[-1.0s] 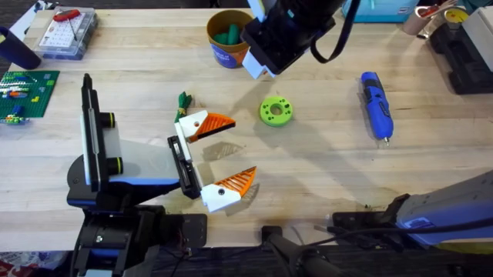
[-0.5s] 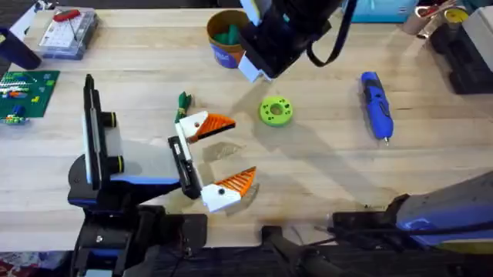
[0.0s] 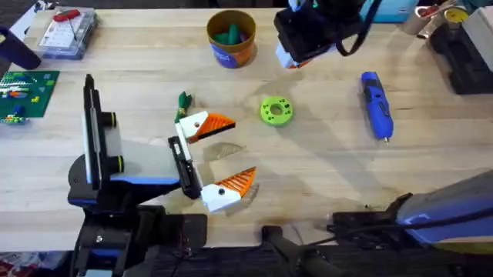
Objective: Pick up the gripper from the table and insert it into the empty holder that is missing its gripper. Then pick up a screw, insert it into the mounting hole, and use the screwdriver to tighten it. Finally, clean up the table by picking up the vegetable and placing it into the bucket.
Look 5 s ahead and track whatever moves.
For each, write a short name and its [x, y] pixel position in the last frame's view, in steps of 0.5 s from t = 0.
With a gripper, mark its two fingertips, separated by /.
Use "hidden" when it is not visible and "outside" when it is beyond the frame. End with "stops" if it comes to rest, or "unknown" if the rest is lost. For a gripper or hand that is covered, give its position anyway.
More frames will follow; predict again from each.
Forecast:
robot's right gripper: [296, 65]/[296, 65] [295, 84]/[295, 84] [282, 100]/[318, 94] [276, 107]/[310, 102] [276, 108]/[300, 105] [281, 108]/[296, 106] [282, 106]/[294, 104] stops

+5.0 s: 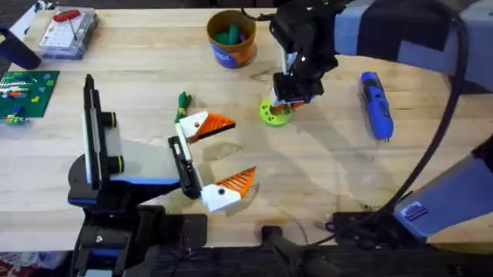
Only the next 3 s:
robot's right gripper: [285, 107]/[292, 106] [287, 106]/[288, 105] [288, 105]/[288, 105] [301, 85]/[301, 85] [299, 63]/[299, 63] [269, 47]/[269, 47] [237, 69]/[237, 69]

